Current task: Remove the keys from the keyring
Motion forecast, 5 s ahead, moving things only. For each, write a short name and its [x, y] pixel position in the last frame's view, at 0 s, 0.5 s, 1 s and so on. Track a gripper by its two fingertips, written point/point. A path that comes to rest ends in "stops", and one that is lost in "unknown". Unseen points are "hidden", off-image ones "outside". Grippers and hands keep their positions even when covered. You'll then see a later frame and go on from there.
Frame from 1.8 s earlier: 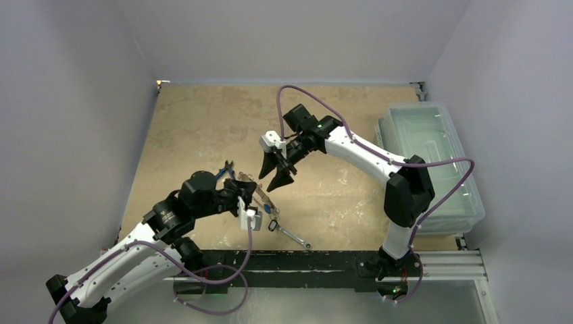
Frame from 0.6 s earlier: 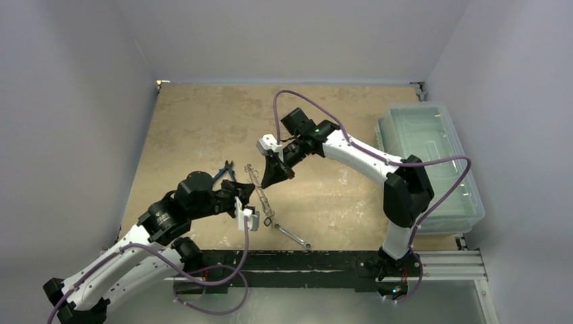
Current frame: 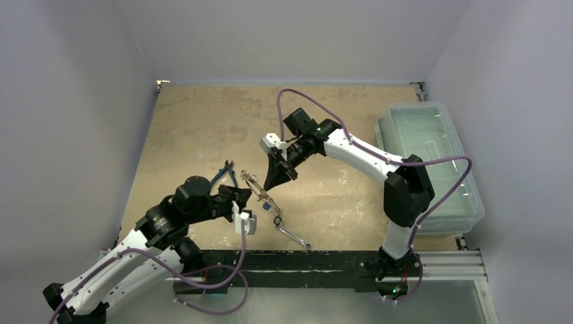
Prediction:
robot's left gripper: [252, 190]/[252, 192] [252, 189]/[254, 201] [257, 184]/[261, 196] [258, 183]/[262, 194] [259, 185]/[262, 194] [261, 187]/[262, 189] [259, 189]/[260, 192] [259, 183]/[261, 190] [254, 179]/[258, 188] [258, 182]/[260, 188] [265, 179]/[267, 184]
robot's right gripper: [264, 188]/[264, 188] [264, 185]/[264, 185] [262, 185]/[262, 185] [261, 183]/[261, 182] [261, 183]/[261, 183] [263, 184]/[263, 184] [264, 185]/[264, 185] [263, 175]/[263, 175] stops

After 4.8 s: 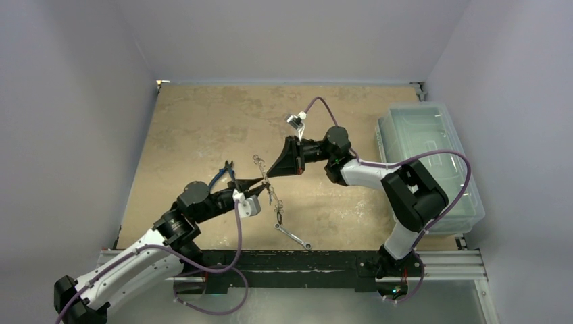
robot's left gripper: [265, 178]/[267, 184] [266, 179]/[268, 185] [266, 178]/[268, 183] [264, 176]/[268, 184] [265, 177]/[267, 184] [266, 177]/[268, 183] [267, 180]/[268, 182] [267, 180]/[268, 181] [266, 177]/[267, 178] [265, 171]/[266, 172] [250, 159]/[260, 176]

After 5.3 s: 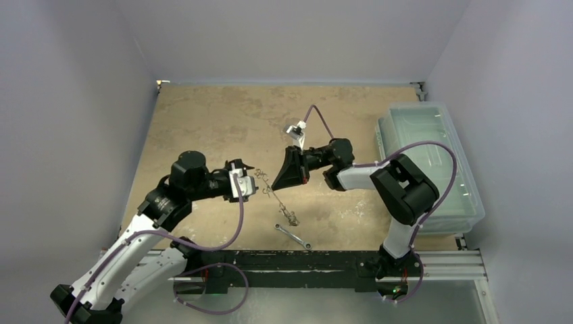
large metal keyring with keys: [278, 200] [268, 200] [268, 207] [270, 210] [271, 210] [271, 211] [269, 209] stops
robot's left gripper: [255, 168]/[258, 186] [256, 186]/[255, 194] [261, 185]/[260, 192] [266, 192]/[264, 199] [267, 196]/[266, 202] [264, 191]/[263, 196] [261, 192]/[261, 198] [262, 197]/[262, 203] [264, 194]/[264, 201] stops

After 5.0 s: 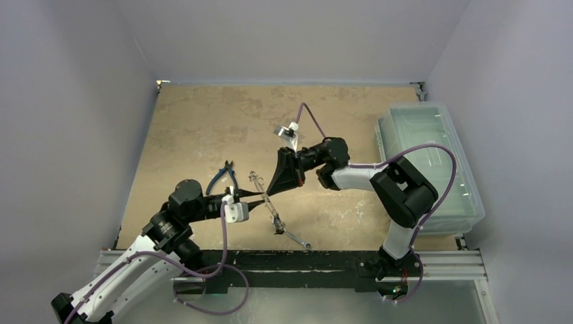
large metal keyring with keys: [269, 205] [269, 204] [269, 202] [270, 202] [272, 200] [272, 199] [272, 197] [269, 196] [269, 193] [270, 191] [274, 186]
robot's left gripper: [264, 193]/[265, 200] [264, 190]/[265, 198] [266, 189]/[268, 196] [267, 189]/[269, 197] [268, 192]/[269, 194] [268, 189]/[269, 190] [268, 183]/[269, 184] [267, 180]/[268, 181] [265, 180]/[265, 180] [262, 181]/[265, 179] [251, 172]/[261, 173]
robot's right gripper: [267, 192]/[267, 192] [267, 192]/[267, 192] [267, 191]/[267, 191] [268, 191]/[268, 191] [269, 190]/[269, 190] [271, 187]/[271, 187] [273, 184]/[273, 184] [273, 182]/[273, 182] [272, 182]/[272, 182] [270, 178]/[270, 178] [270, 171]/[270, 171]

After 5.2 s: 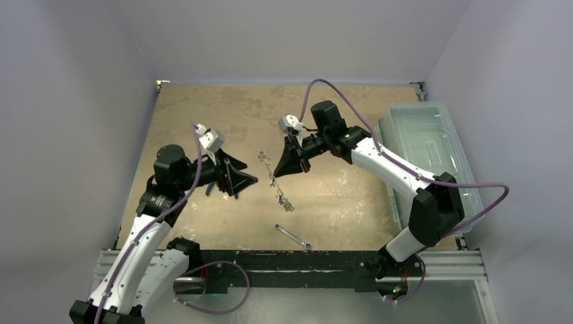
large metal keyring with keys: [277, 184] [272, 190] [271, 192] [270, 194] [273, 193] [273, 192] [270, 195] stops
robot's left gripper: [248, 165]/[257, 177] [255, 175]/[257, 185] [264, 182]/[265, 190] [266, 179]/[268, 187] [268, 183]/[269, 186] [267, 181]/[268, 183] [266, 178]/[266, 179] [259, 176]/[261, 177] [245, 170]/[251, 186] [260, 180]/[260, 191] [266, 183]/[265, 192]
robot's right gripper: [274, 175]/[274, 174] [272, 181]/[272, 181] [270, 182]/[270, 181] [270, 184]/[270, 184] stops

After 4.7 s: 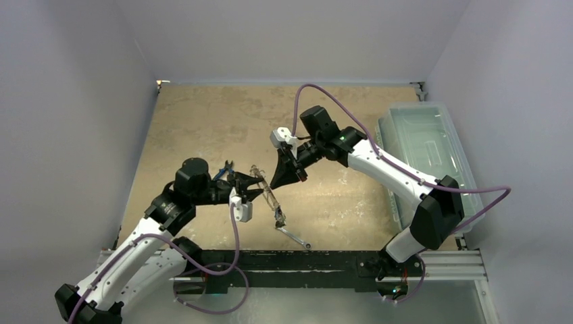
large metal keyring with keys: [269, 196] [269, 195] [271, 195] [272, 195] [271, 193] [270, 189] [266, 185] [265, 186] [268, 188] stops
robot's left gripper: [264, 180]/[264, 190] [267, 184]/[266, 193] [267, 186]/[267, 188] [266, 189]/[266, 191] [263, 184]/[264, 185] [264, 175]/[264, 175] [262, 171]/[263, 171] [260, 171]/[261, 170] [248, 178]/[256, 167] [233, 155]/[254, 160] [244, 158]/[249, 181]
robot's right gripper: [270, 187]/[270, 187] [270, 187]/[270, 187] [270, 188]/[270, 187] [271, 186]/[271, 186] [273, 183]/[273, 183] [272, 177]/[272, 177] [271, 171]/[271, 171] [267, 171]/[267, 171] [268, 172]/[268, 172] [269, 176]/[269, 176] [270, 178]/[270, 178]

